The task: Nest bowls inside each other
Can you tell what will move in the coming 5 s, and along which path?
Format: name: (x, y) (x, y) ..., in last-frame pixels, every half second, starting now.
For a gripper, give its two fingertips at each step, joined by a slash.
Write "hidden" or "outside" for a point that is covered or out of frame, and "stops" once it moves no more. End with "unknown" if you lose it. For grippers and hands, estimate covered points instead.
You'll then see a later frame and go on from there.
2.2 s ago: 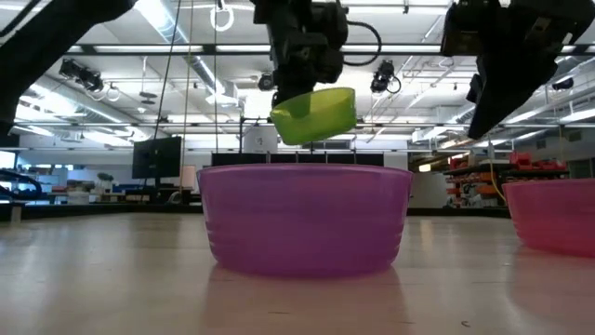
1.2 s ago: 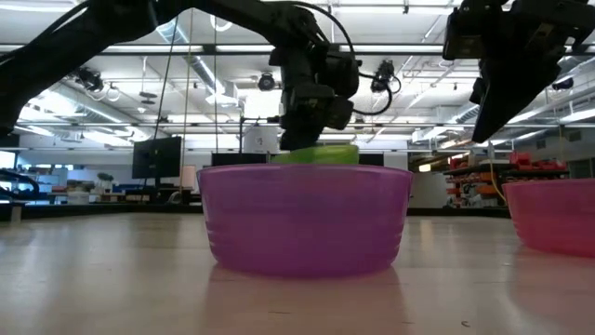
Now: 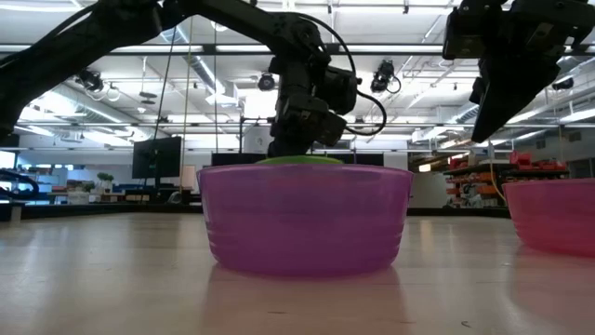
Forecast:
pink plastic bowl: (586, 218) (586, 218) (586, 218) (586, 218) (586, 218) (586, 218) (586, 218) (586, 218) (586, 218) (563, 216) (513, 194)
robot's left gripper: (288, 187)/(288, 187) (294, 181)/(295, 179) (303, 146)/(305, 141) (292, 101)/(292, 94) (272, 82)/(269, 75) (200, 111)/(195, 108) (165, 97)/(160, 92) (150, 109)/(147, 105) (152, 108)/(148, 104) (155, 108)/(153, 105) (157, 108)/(155, 106)
robot's right gripper: (478, 140)/(477, 141) (478, 140)/(477, 141) (478, 140)/(478, 141) (517, 145)/(515, 151) (557, 142)/(554, 150) (578, 150)/(575, 157) (583, 164)/(582, 171) outside outside (580, 215)/(580, 215) (506, 193)/(506, 193)

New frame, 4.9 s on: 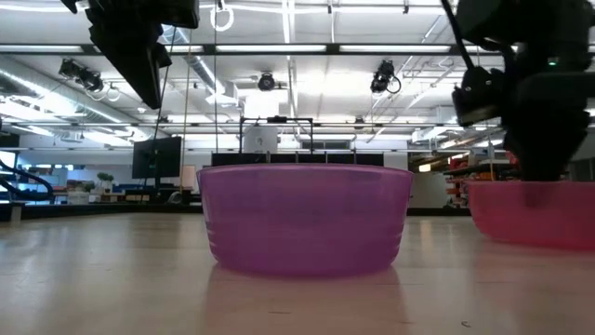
pink plastic bowl: (543, 215) (430, 137) (350, 104) (316, 122) (317, 145) (323, 167) (324, 183) stops
robot's left gripper: (157, 108)/(154, 106) (160, 108)/(158, 106) (158, 109)/(156, 107) (155, 112)/(153, 111) (154, 112)/(152, 112) (153, 112)/(152, 112) (153, 112)/(152, 112) (155, 112)/(155, 112) (156, 113)/(156, 113) (156, 120)/(156, 120) (158, 113)/(158, 113)
robot's right gripper: (534, 207)/(534, 207) (427, 145)/(427, 146) (353, 108)/(353, 109) (322, 131)/(322, 131) (319, 168)/(319, 168) (331, 168)/(331, 168) (331, 168)/(333, 171) (334, 153)/(337, 157) (354, 118)/(352, 126) (352, 92)/(349, 104) (361, 117)/(356, 129)

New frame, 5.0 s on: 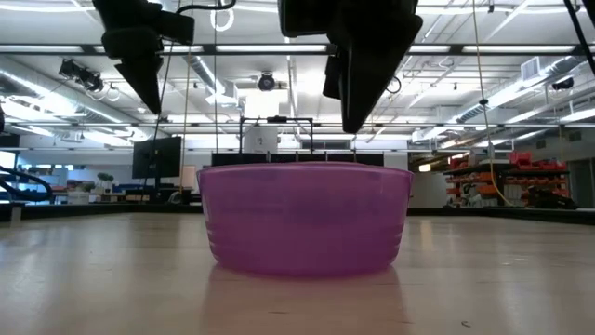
purple plastic bowl: (305, 220) (305, 220) (305, 220) (305, 220) (305, 220) (305, 220) (310, 207) (326, 159) (323, 173) (331, 198) (339, 218)
robot's right gripper: (361, 117)/(356, 129) (392, 173)/(385, 180) (372, 164)/(366, 172) (366, 155)/(360, 165) (351, 156)/(346, 165) (348, 167)/(344, 176) (345, 167)/(341, 176) (365, 201)/(360, 207) (364, 186)/(360, 193) (366, 187)/(361, 193) (347, 162)/(343, 170)

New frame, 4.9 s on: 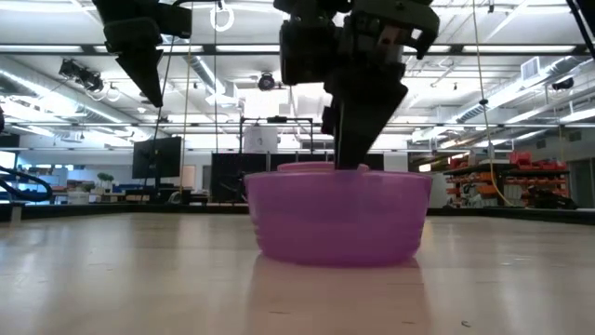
purple plastic bowl: (338, 218) (342, 217) (345, 217) (349, 215) (356, 210) (340, 174) (307, 124) (311, 132) (326, 148) (329, 163) (327, 167)
robot's right gripper: (350, 173)/(346, 180) (348, 164)/(344, 171) (350, 188)/(347, 193) (348, 190)/(345, 194) (352, 209)/(352, 209) (329, 164)/(328, 164) (291, 108)/(291, 108) (311, 127)/(311, 127) (321, 151)/(321, 151) (325, 168)/(325, 168) (316, 159)/(317, 163)

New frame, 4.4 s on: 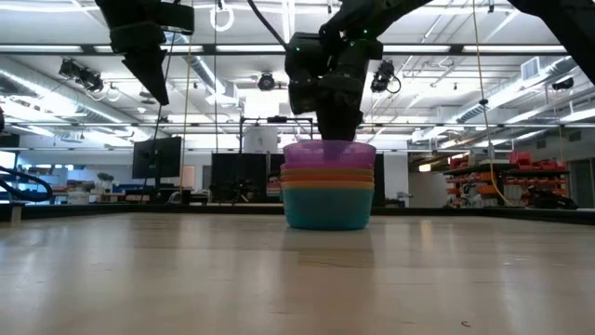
purple plastic bowl: (329, 162) (327, 167) (325, 171) (324, 176) stops
robot's left gripper: (166, 104)/(166, 104) (167, 104)/(167, 104) (168, 103)/(168, 103) (186, 96)/(186, 96) (188, 95)/(188, 95) (225, 59)/(225, 59) (250, 8)/(249, 5) (196, 12)/(195, 10) (152, 6)/(151, 4) (148, 22)/(145, 19) (137, 25)/(135, 23)
robot's right gripper: (327, 166)/(327, 166) (316, 159)/(317, 162) (319, 135)/(321, 140) outside outside outside outside outside outside outside outside

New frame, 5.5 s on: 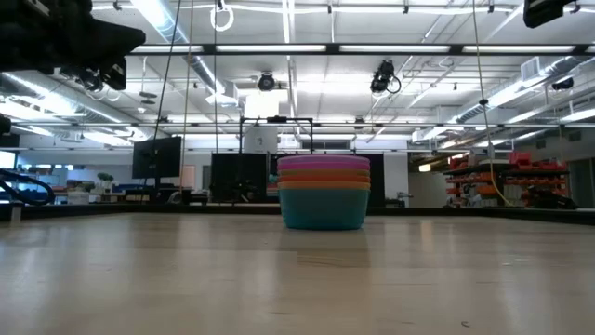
robot's left gripper: (144, 38)/(143, 37) (147, 39)/(145, 37) (149, 75)/(147, 74) (152, 90)/(151, 90) (158, 122)/(156, 122) (162, 129)/(161, 129) (166, 127)/(165, 127) stops
robot's right gripper: outside outside outside outside/(586, 13) (588, 47)/(561, 59) (587, 54)/(560, 65) stops

